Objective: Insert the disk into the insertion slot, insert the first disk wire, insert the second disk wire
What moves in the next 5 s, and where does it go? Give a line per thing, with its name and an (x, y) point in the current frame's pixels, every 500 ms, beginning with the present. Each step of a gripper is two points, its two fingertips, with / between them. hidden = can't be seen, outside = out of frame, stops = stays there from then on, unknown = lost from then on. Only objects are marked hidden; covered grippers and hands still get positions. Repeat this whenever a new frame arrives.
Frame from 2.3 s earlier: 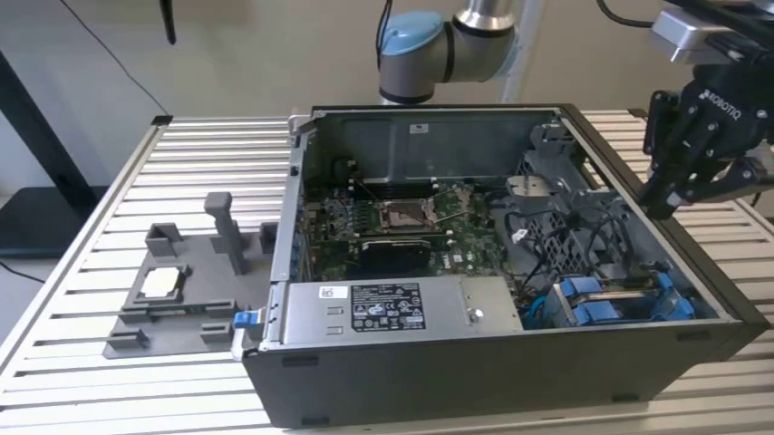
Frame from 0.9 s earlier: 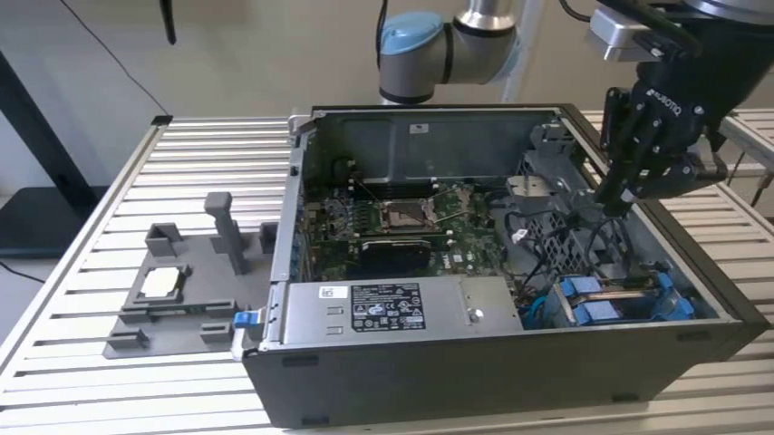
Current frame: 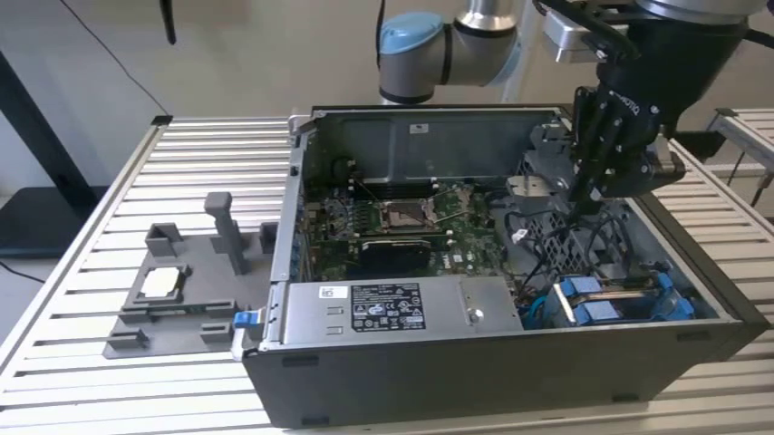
gripper: (575, 199)/(582, 211) (577, 199)/(585, 211) (574, 199)/(581, 210) (572, 201)/(580, 212) (571, 204)/(579, 214) (566, 207)/(575, 217) (559, 210)/(568, 221) (557, 213)/(565, 223) stops

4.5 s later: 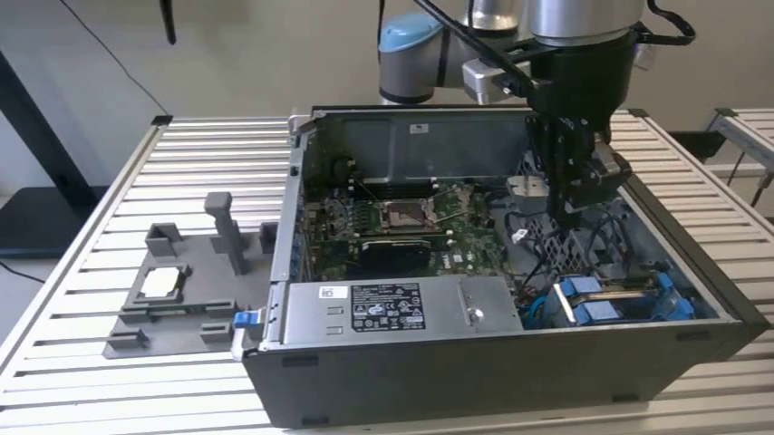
black disk cable with white tag: (532, 230) (532, 230) (533, 230) (535, 230) (535, 230) (536, 230) (537, 230) (542, 232) (547, 233) (550, 235) (553, 237)
gripper: (557, 216)/(565, 225) (555, 216)/(563, 226) (556, 217)/(564, 227) (559, 220)/(563, 225) (559, 221)/(563, 225) (560, 221)/(563, 225) (564, 226)/(567, 229) (570, 232)/(573, 235) (576, 238)/(579, 241) (581, 243)/(585, 246) (587, 246)/(590, 250)

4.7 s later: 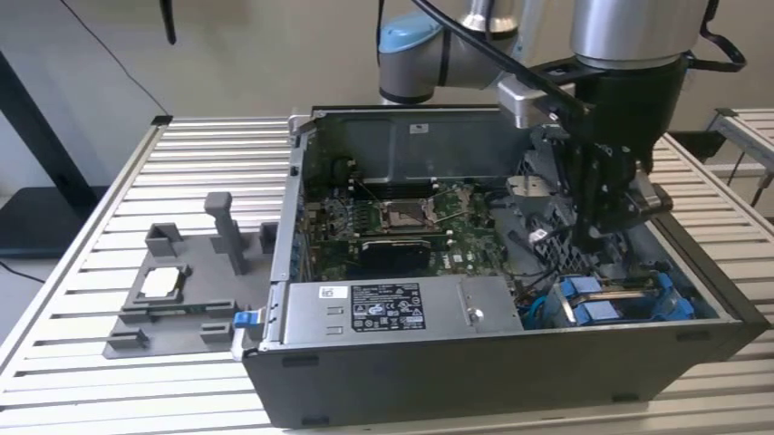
gripper: (584, 244)/(587, 248) (589, 247)/(592, 251) (592, 247)/(596, 251) (595, 248)/(599, 252) (597, 249)/(600, 254) (597, 251)/(601, 255) (597, 253)/(601, 258) (600, 255)/(603, 260) (601, 257)/(604, 262) stops

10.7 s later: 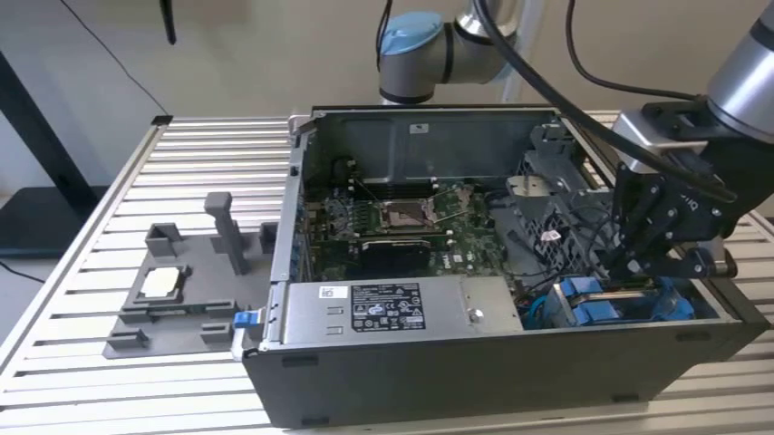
gripper: (612, 269)/(615, 274) (611, 270)/(614, 274) (611, 270)/(614, 275) (611, 271)/(614, 276) (610, 273)/(613, 277) (610, 273)/(612, 278) (609, 272)/(613, 279) (611, 266)/(617, 277) (618, 254)/(625, 266) (624, 246)/(631, 258) (628, 240)/(635, 253)

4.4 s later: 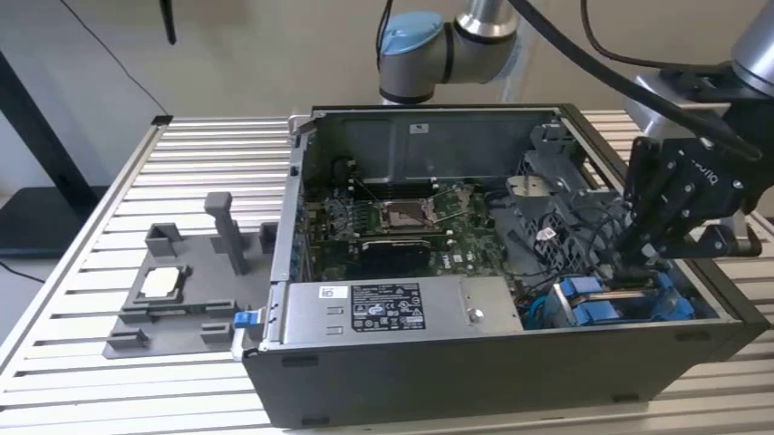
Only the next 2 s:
gripper: (623, 248)/(630, 260) (627, 241)/(634, 253) (635, 240)/(642, 252) (641, 238)/(649, 250) (642, 236)/(650, 248)

